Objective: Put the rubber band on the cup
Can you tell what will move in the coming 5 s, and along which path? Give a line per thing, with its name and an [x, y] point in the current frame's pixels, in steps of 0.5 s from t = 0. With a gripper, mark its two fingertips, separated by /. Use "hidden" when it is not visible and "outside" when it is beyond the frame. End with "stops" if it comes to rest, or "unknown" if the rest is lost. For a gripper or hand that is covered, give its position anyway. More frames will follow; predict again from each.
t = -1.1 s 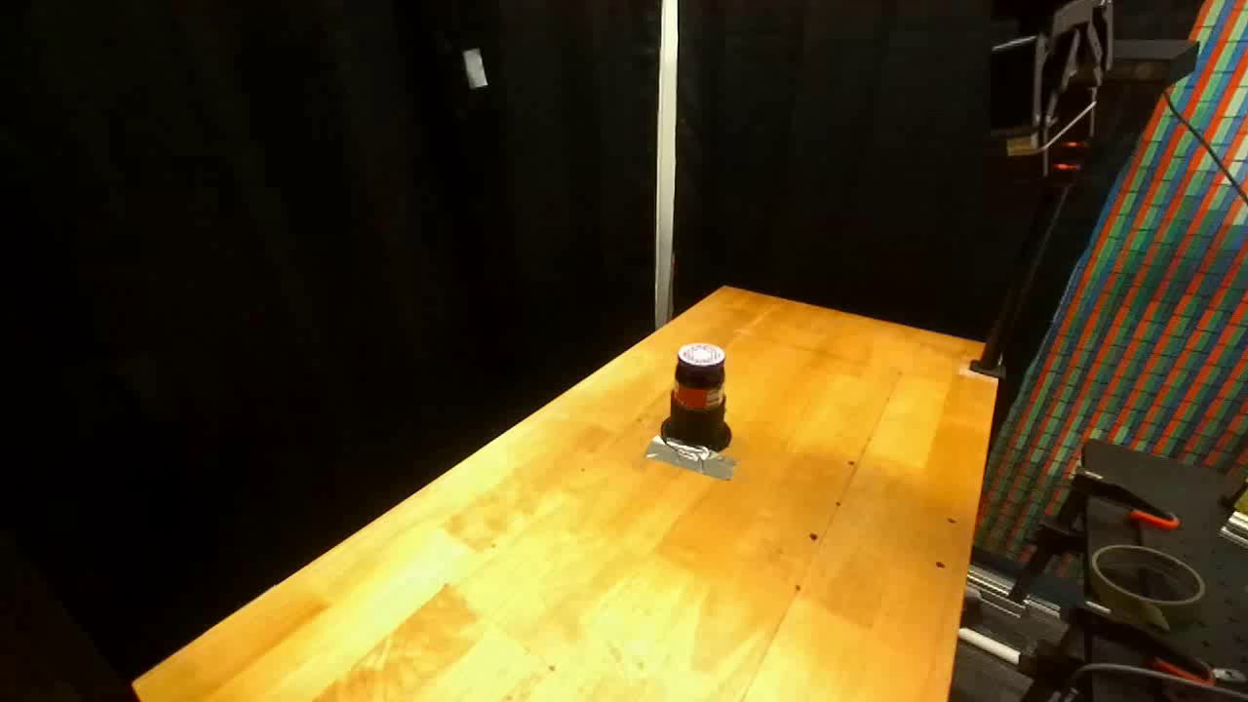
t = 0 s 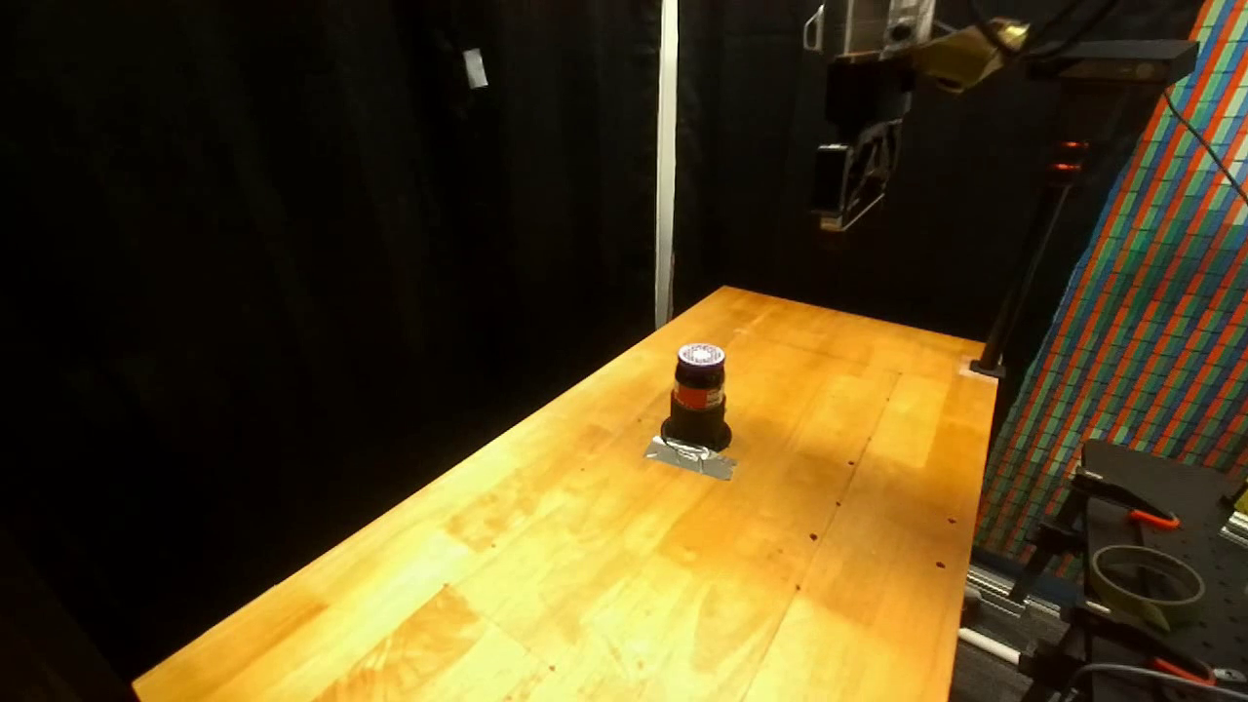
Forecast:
thin rubber band: [852, 211] [756, 269] [695, 314] [688, 338] [681, 363] [693, 369] [704, 378] [710, 384] [712, 384] [721, 384] [727, 380]
gripper: [867, 215]/[835, 244] [751, 276]/[726, 299] [701, 313]/[680, 335] [694, 343]/[674, 366] [698, 357]/[679, 381] [712, 363]/[694, 388] [733, 371]/[716, 399] [749, 381]/[731, 412] [756, 396]/[743, 416] [769, 408]/[765, 415] [779, 386]/[775, 393]

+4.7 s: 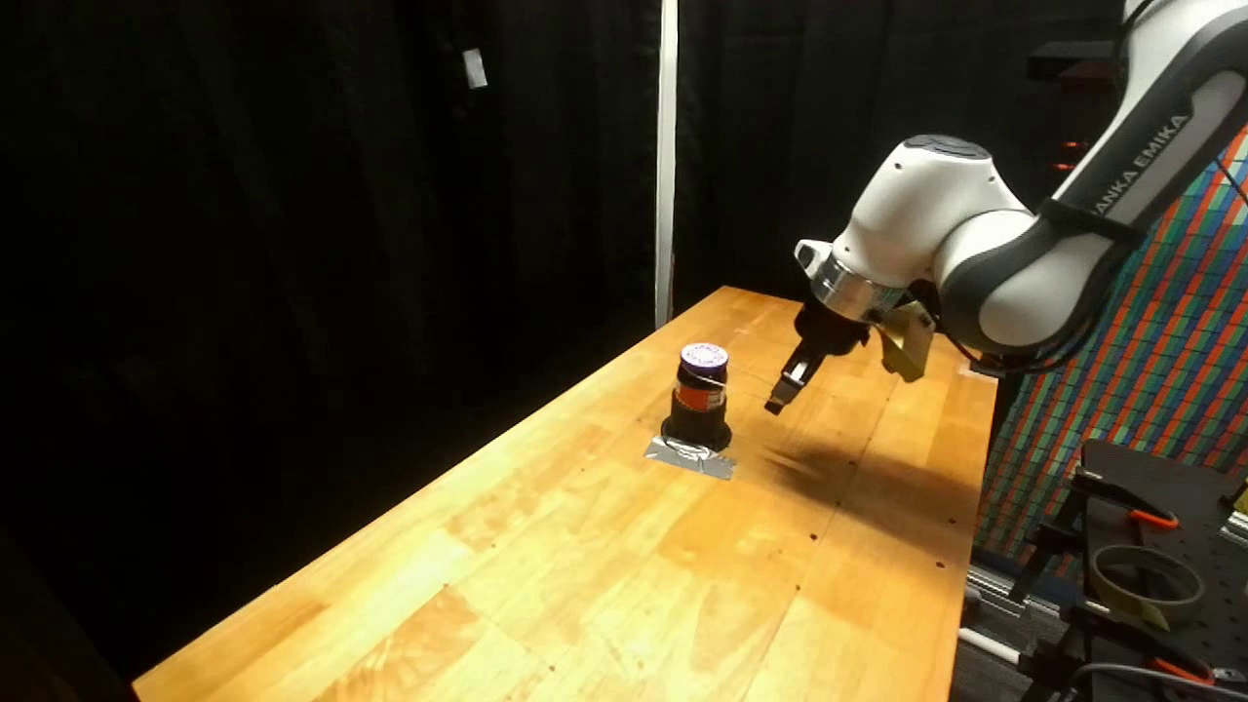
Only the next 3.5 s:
thin rubber band: [725, 384] [727, 377] [729, 384] [719, 382] [709, 380] stops
gripper: [775, 404]/[771, 412] [780, 377]/[776, 383] [782, 398]/[778, 405] [767, 378]/[762, 385] [766, 362]/[760, 368] [817, 368]/[813, 375] [874, 411]/[873, 418] [884, 391]/[884, 397]

